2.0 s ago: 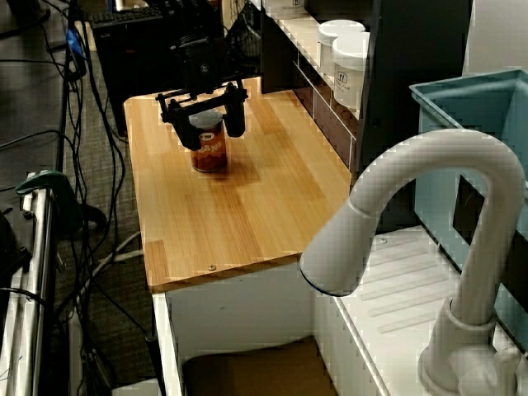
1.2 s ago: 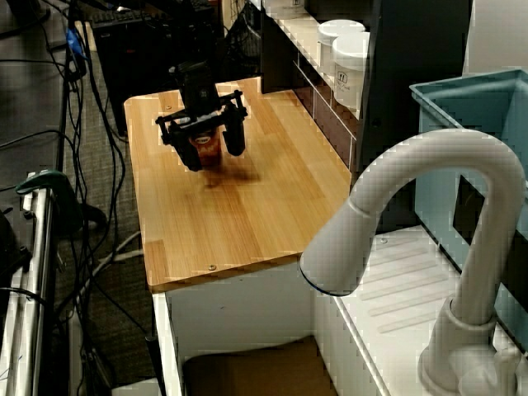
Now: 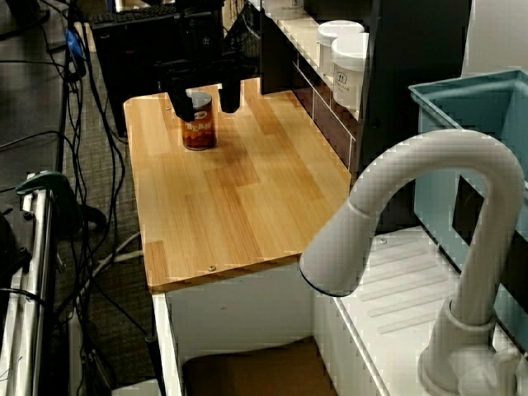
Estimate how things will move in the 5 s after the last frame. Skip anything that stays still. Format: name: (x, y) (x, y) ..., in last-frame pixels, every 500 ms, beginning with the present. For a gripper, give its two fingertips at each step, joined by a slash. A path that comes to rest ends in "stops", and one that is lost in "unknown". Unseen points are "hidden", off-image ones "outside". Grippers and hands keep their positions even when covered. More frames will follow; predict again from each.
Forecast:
orange can of beans: (198, 121) (200, 119) (202, 114) (202, 114) (202, 114) (202, 114) (202, 114) (202, 115) (202, 123) (200, 137) (197, 151)
black robot gripper: (188, 120)/(229, 111) (184, 112)/(225, 103) (183, 94)/(223, 86) (180, 84)/(215, 76) (183, 81)/(208, 73) (185, 89)/(205, 79) (191, 94)/(207, 83) (207, 97)/(219, 84) (220, 106)/(228, 91) (219, 118)/(228, 103) (218, 130)/(228, 114)

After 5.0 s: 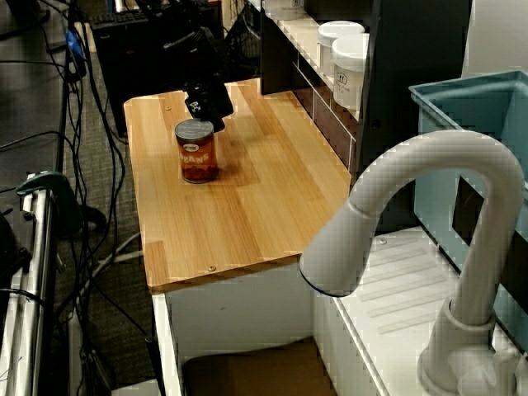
orange can of beans: (197, 151) (197, 151) (197, 151) (198, 152) (204, 156) (209, 161) (217, 177) (220, 186) stops
black robot gripper: (218, 130)/(228, 114) (200, 130)/(217, 114) (182, 130)/(205, 114) (169, 132)/(198, 117) (174, 146)/(206, 130) (180, 160)/(214, 142) (188, 181)/(224, 162) (189, 185)/(226, 166) (187, 166)/(224, 151) (190, 144)/(226, 132) (195, 129)/(231, 117)

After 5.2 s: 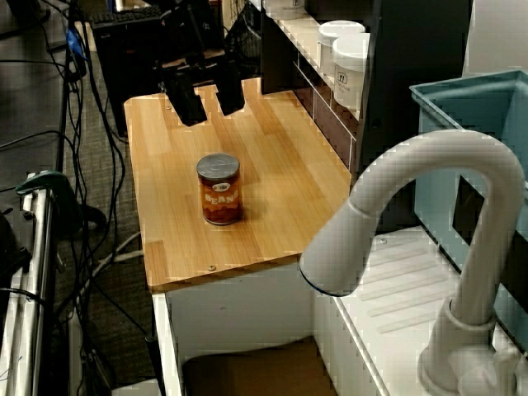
orange can of beans: (220, 189) (220, 189) (220, 189) (220, 189) (220, 189) (217, 188) (213, 186) (208, 175) (201, 157) (197, 142) (198, 131)
black robot gripper: (196, 123)/(233, 111) (195, 142)/(236, 129) (197, 169)/(242, 153) (205, 188)/(250, 171) (212, 207)/(259, 189) (206, 208)/(253, 191) (199, 209)/(246, 194) (192, 188)/(238, 174) (184, 154)/(229, 141) (181, 136)/(223, 123) (184, 124)/(224, 113)

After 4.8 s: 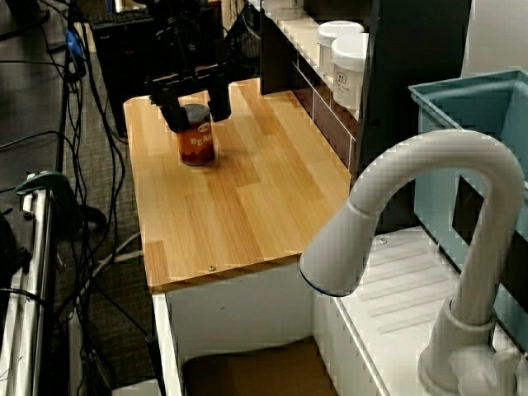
orange can of beans: (195, 135) (204, 124) (204, 119) (203, 119) (203, 120) (203, 120) (203, 120) (203, 120) (203, 120) (208, 137) (214, 158)
black robot gripper: (181, 130)/(221, 119) (189, 114)/(228, 104) (185, 98)/(222, 89) (189, 86)/(220, 77) (192, 79)/(218, 70) (190, 81)/(212, 71) (184, 90)/(207, 81) (196, 100)/(216, 90) (207, 110)/(225, 98) (209, 129)/(231, 117) (210, 148)/(237, 134)

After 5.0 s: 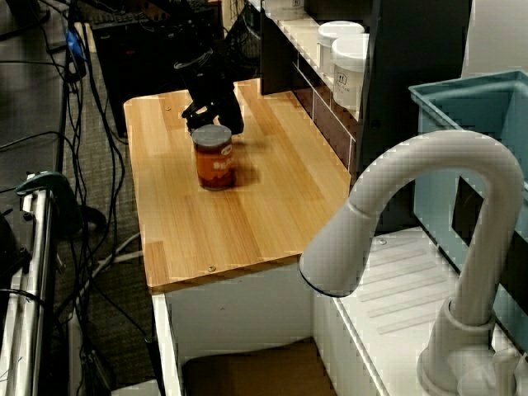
orange can of beans: (214, 158) (218, 171) (221, 179) (221, 179) (221, 179) (221, 179) (221, 179) (221, 179) (221, 179) (223, 175) (224, 167)
black robot gripper: (210, 148)/(237, 134) (203, 162)/(234, 145) (200, 175)/(232, 154) (192, 145)/(219, 129) (184, 133)/(214, 119) (178, 137)/(214, 121) (176, 147)/(219, 129) (186, 167)/(232, 150) (208, 189)/(252, 170) (222, 196)/(263, 179) (224, 187)/(265, 174)

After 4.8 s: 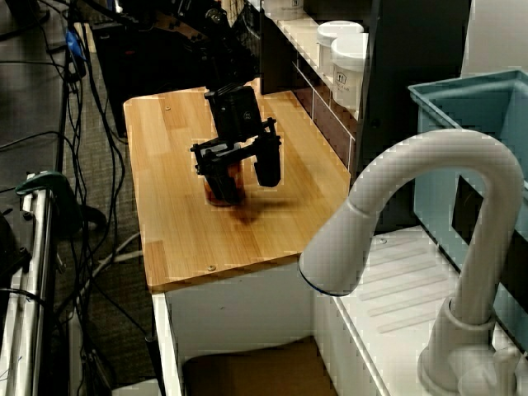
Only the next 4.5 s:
orange can of beans: (224, 172) (225, 159) (214, 144) (208, 135) (203, 126) (200, 122) stops
black robot gripper: (231, 200)/(270, 185) (214, 167)/(257, 158) (197, 139)/(241, 133) (192, 127)/(234, 119) (186, 115)/(226, 106) (190, 102)/(229, 94) (195, 88)/(232, 81) (191, 81)/(228, 75) (176, 87)/(214, 82) (163, 95)/(200, 91)

